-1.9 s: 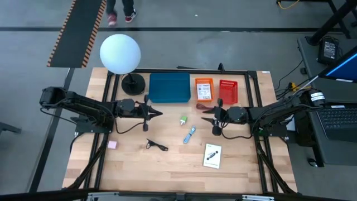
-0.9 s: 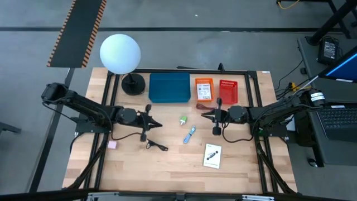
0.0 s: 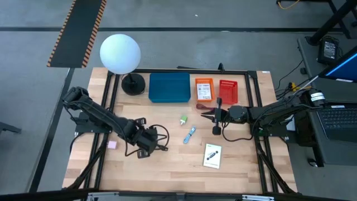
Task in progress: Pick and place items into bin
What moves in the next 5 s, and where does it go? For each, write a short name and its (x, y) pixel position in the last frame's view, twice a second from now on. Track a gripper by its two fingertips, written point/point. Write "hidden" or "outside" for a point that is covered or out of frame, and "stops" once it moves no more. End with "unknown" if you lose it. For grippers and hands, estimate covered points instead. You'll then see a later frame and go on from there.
pink charger: (112, 145) (112, 145) (112, 145) hidden hidden hidden hidden hidden hidden hidden (146, 141)
robot's left gripper: (148, 139)/(148, 139) (147, 138)/(148, 142) (137, 135)/(140, 144) (126, 142)/(127, 151) (115, 143)/(115, 152) (114, 141)/(115, 149) (113, 141)/(113, 150) (113, 141)/(114, 150) (113, 145)/(114, 152) (123, 147)/(125, 153) (138, 139)/(140, 146)

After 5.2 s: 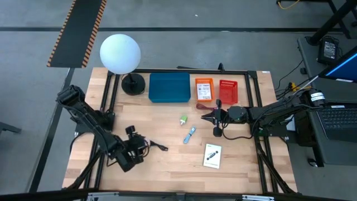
pink charger: (146, 141) (158, 137) (172, 128) (179, 115) (182, 110) (185, 105) stops
robot's left gripper: (146, 138)/(148, 145) (158, 132)/(159, 140) (173, 124)/(173, 131) (181, 113)/(180, 120) (183, 101)/(182, 108) (187, 101)/(186, 108) (189, 102)/(188, 110) stops
robot's right gripper: (201, 117)/(202, 117) (201, 118)/(201, 118) (201, 119)/(201, 118) (201, 119)/(201, 119) (199, 113)/(199, 113) (198, 109)/(199, 104) (194, 111)/(195, 102) (186, 111)/(188, 102) stops

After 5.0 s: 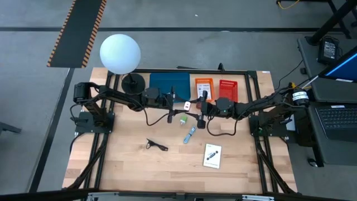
pink charger: (187, 106) (187, 105) (187, 105) (187, 104) (197, 99) (206, 95) (214, 89) (219, 85) hidden hidden hidden
robot's left gripper: (189, 103)/(188, 111) (189, 104)/(188, 111) (189, 103)/(188, 112) (184, 100)/(183, 110) (180, 107)/(179, 111) (176, 110)/(176, 110) (177, 108)/(177, 108) (178, 106)/(178, 106) stops
robot's right gripper: (185, 112)/(187, 103) (186, 109)/(187, 103) (186, 109)/(187, 103) (186, 109)/(187, 102) (190, 106)/(191, 100) (200, 95)/(204, 90) (210, 90)/(215, 87) (221, 91)/(226, 88) (226, 92)/(231, 90) (227, 94)/(232, 92) (226, 95)/(231, 93)

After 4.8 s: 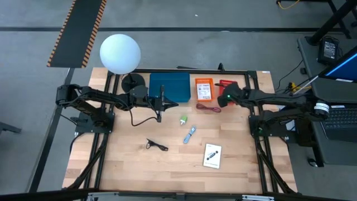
robot's left gripper: (178, 105)/(178, 105) (178, 105)/(178, 105) (178, 105)/(178, 105) (178, 105)/(178, 105) (178, 103)/(178, 103) (178, 102)/(178, 102) (178, 102)/(178, 102) (175, 107)/(175, 107) (173, 111)/(173, 111) (173, 111)/(173, 111) (168, 110)/(168, 111)
robot's right gripper: (226, 95)/(231, 93) (225, 95)/(230, 93) (225, 95)/(231, 92) (223, 94)/(229, 91) (215, 88)/(221, 84) (204, 91)/(207, 86) (201, 104)/(201, 104) (201, 111)/(201, 111) (201, 113)/(201, 113) (199, 112)/(199, 111) (198, 115)/(198, 113)

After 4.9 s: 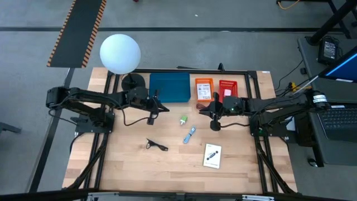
light blue coiled cable: (190, 135) (190, 135) (190, 135) (190, 135) (189, 132) (188, 127) (188, 123) (187, 118) (185, 114) (184, 112) (180, 112)
robot's left gripper: (169, 111)/(169, 111) (166, 111)/(166, 111) (166, 111)/(166, 111) (166, 111)/(166, 111) (166, 111)/(166, 111) (166, 111)/(166, 111) (166, 110)/(166, 111) (168, 108)/(167, 110) (177, 104)/(177, 111) (178, 108)/(177, 114) (178, 109)/(177, 115)
robot's right gripper: (199, 113)/(199, 112) (194, 122)/(194, 116) (195, 130)/(194, 125) (195, 133)/(193, 128) (194, 133)/(194, 132) (194, 131)/(194, 131) (194, 124)/(194, 124) (189, 119)/(189, 119) (187, 114)/(187, 114) (186, 113)/(186, 113) (181, 113)/(181, 113)

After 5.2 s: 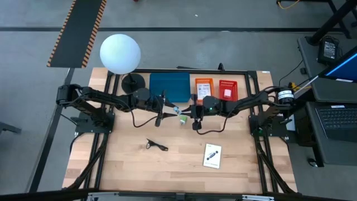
light blue coiled cable: (178, 111) (178, 111) (178, 110) (176, 104) (173, 96) (170, 88) (166, 84) (167, 82) hidden hidden hidden
robot's left gripper: (179, 109)/(177, 115) (178, 112)/(178, 112) (178, 109)/(178, 110) (177, 103)/(177, 104) (175, 93)/(175, 94) (172, 89)/(172, 89) (168, 84)/(168, 84) (167, 84)/(167, 84) (170, 85)/(170, 85) (171, 85)/(171, 87) (171, 85)/(172, 88)
robot's right gripper: (180, 113)/(180, 113) (180, 113)/(180, 113) (180, 114)/(180, 111) (181, 113)/(181, 105) (188, 109)/(189, 105) (190, 107)/(190, 107) stops

